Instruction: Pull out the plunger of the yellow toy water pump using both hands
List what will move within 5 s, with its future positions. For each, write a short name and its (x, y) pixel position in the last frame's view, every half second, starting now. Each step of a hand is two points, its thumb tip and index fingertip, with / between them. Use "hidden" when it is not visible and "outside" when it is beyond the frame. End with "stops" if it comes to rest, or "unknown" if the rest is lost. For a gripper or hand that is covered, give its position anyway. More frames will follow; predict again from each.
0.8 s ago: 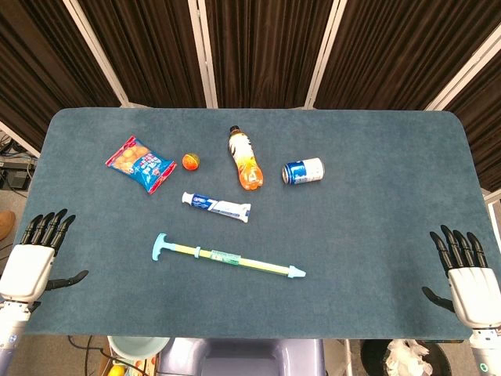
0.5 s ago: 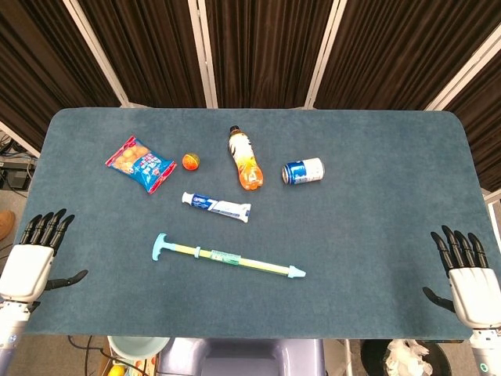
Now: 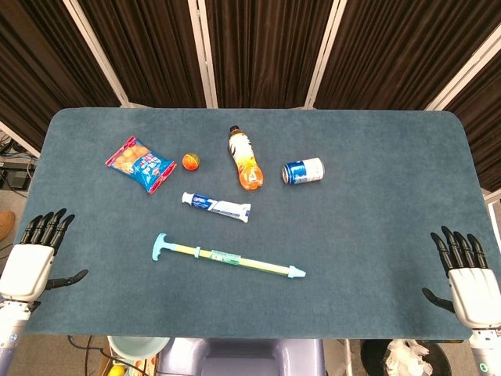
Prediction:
yellow toy water pump: (226, 258) (226, 258) (226, 258) (226, 258) (226, 258) (226, 258) (229, 252) (237, 243) (245, 244) (257, 250) (264, 251)
left robot hand: (87, 271)/(74, 215) (101, 265)/(94, 225) (133, 257)/(129, 230) (162, 251)/(159, 232) (172, 252)/(170, 236) (176, 254)/(173, 240) (182, 255)/(178, 242) (191, 256)/(187, 244) (200, 258)/(196, 246) (207, 258)/(203, 246) (213, 259)/(208, 248)
right robot hand: (423, 289)/(432, 233) (423, 289)/(432, 233) (423, 289)/(432, 233) (422, 288)/(432, 232) (421, 287)/(431, 231) (421, 287)/(431, 231) (421, 287)/(431, 230) (419, 285)/(429, 231) (407, 279)/(415, 230) (388, 272)/(394, 230) (364, 265)/(369, 229)

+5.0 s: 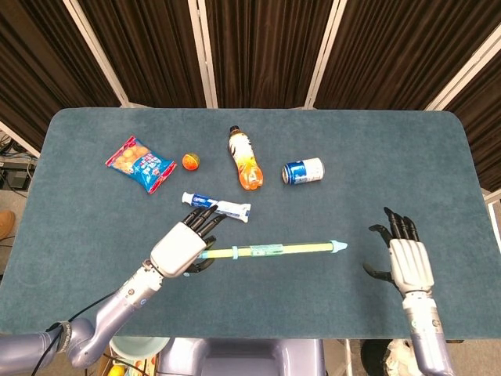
yellow toy water pump: (264, 251) (270, 250) (276, 249) (280, 251) (283, 251) (288, 250) (293, 252) (295, 252) (300, 249) (306, 245) (312, 240)
left robot hand: (213, 259)/(208, 248) (218, 260)/(214, 248) (223, 261)/(219, 249) (227, 263)/(222, 250) (231, 263)/(226, 250) (235, 263)/(230, 250) (240, 264)/(235, 252) (242, 265)/(237, 252) (239, 265)/(234, 253) (225, 266)/(219, 253) (206, 265)/(199, 253)
right robot hand: (364, 265)/(369, 229) (359, 258)/(364, 229) (354, 253)/(360, 230) (355, 253)/(360, 230) (355, 253)/(360, 231) (353, 254)/(359, 232) (355, 253)/(359, 236) (356, 252)/(360, 237) (366, 245)/(369, 230) (388, 237)/(394, 221) (413, 230)/(420, 215)

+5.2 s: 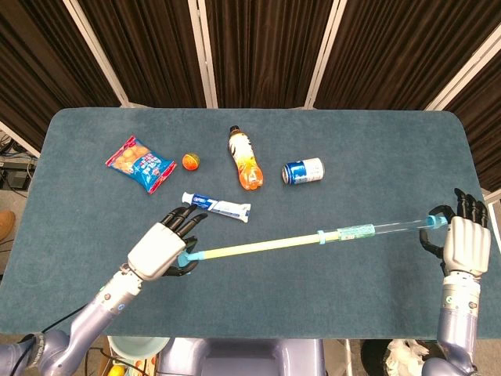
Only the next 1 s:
yellow toy water pump: (312, 239) (305, 240) (278, 256)
left robot hand: (196, 262)/(189, 251) (168, 264)/(161, 250) (157, 266)/(160, 241)
right robot hand: (421, 230)/(430, 215) (431, 230)/(441, 215) (435, 232)/(444, 237)

